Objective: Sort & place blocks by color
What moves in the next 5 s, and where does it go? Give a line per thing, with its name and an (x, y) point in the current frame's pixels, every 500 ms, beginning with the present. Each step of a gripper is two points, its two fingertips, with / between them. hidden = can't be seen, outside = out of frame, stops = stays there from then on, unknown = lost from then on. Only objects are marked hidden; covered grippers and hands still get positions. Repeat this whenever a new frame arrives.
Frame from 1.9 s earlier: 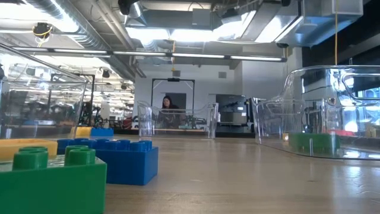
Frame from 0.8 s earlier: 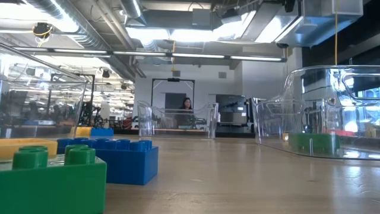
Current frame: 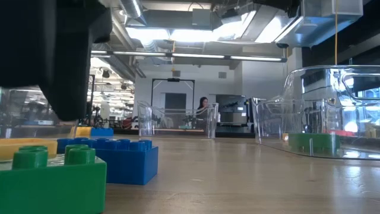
green toy block: (51, 181) (51, 181) (51, 181) (53, 130) (54, 78) hidden hidden hidden hidden hidden hidden
robot's left gripper: (75, 108)/(39, 75) (80, 127)/(38, 110) (95, 125)/(65, 111) (71, 180)/(19, 209) (72, 149)/(51, 150) outside outside outside outside outside outside
robot's right gripper: outside/(252, 1) outside/(254, 7) outside/(254, 8) outside/(254, 8) outside/(254, 8) outside/(253, 6) outside outside/(238, 13) outside/(215, 1) outside/(210, 0) outside

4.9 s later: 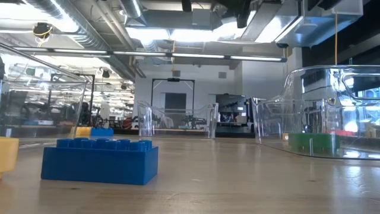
green toy block: hidden hidden (278, 4) hidden (327, 59) (327, 81) (328, 117) (333, 126) stops
robot's left gripper: outside outside outside outside outside outside outside outside outside outside (111, 63)/(120, 60)
robot's right gripper: outside outside outside/(259, 7) outside (297, 26)/(295, 40) (349, 115)/(343, 120) (346, 120)/(335, 129) (325, 48)/(318, 79) outside stops

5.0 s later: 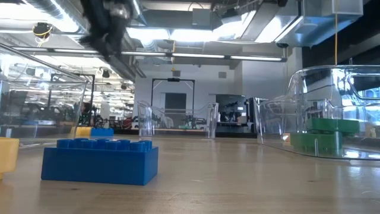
blue toy block: (102, 132) (102, 132) (102, 132) (102, 132) (102, 132) (103, 131) (106, 127) (120, 79) hidden hidden hidden
robot's left gripper: (111, 63)/(120, 60) (100, 110)/(105, 109) (100, 126)/(104, 127) (102, 127)/(105, 129) (90, 133)/(93, 136) (95, 133)/(96, 135) (96, 128)/(97, 129) (112, 86)/(115, 84) outside outside outside

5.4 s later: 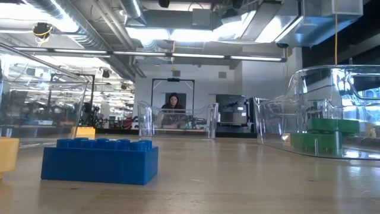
blue toy block: hidden hidden hidden hidden (221, 2) (209, 25) (197, 72) (199, 99) (199, 103) (196, 122) (189, 132)
robot's right gripper: outside outside outside outside outside (197, 14)/(201, 23) (187, 77)/(192, 80) (189, 100)/(196, 102) (189, 101)/(197, 103) (188, 100)/(198, 105) (193, 75)/(205, 82)

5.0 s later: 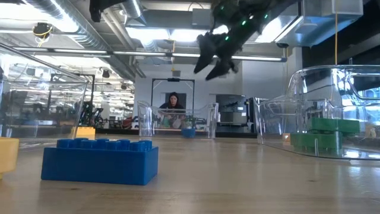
blue toy block: hidden hidden hidden hidden hidden hidden hidden (257, 45) (230, 7) (211, 5) (201, 2)
robot's left gripper: outside (160, 13)/(162, 2) (167, 17)/(170, 8) (167, 15)/(170, 5) (168, 14)/(170, 4) (168, 14)/(170, 4) outside outside outside outside outside
robot's right gripper: (195, 73)/(206, 80) (226, 41)/(232, 53) (264, 68)/(277, 75) (304, 120)/(319, 118) (319, 138)/(328, 133) (318, 143)/(322, 139) (317, 125)/(319, 123) (249, 32)/(251, 39) (225, 1)/(226, 12) outside outside/(201, 5)

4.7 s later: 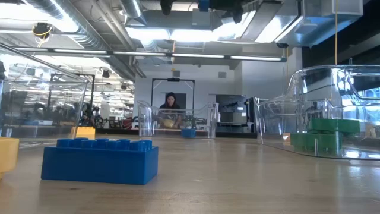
blue toy block: (204, 4) (201, 1) hidden hidden (162, 3) (162, 8) (162, 15) (161, 22) (169, 74) (173, 110) (174, 127)
robot's left gripper: outside outside outside outside outside (169, 2)/outside (170, 3)/outside (169, 20)/(171, 12) (176, 78)/(180, 75) (175, 118)/(181, 117) (173, 120)/(182, 119)
robot's right gripper: outside/(201, 5) outside outside outside outside/(205, 12) (237, 1)/(244, 21) outside/(245, 19) (238, 1)/(247, 21) (244, 17)/(258, 33) (243, 31)/(261, 44) (239, 39)/(257, 50)

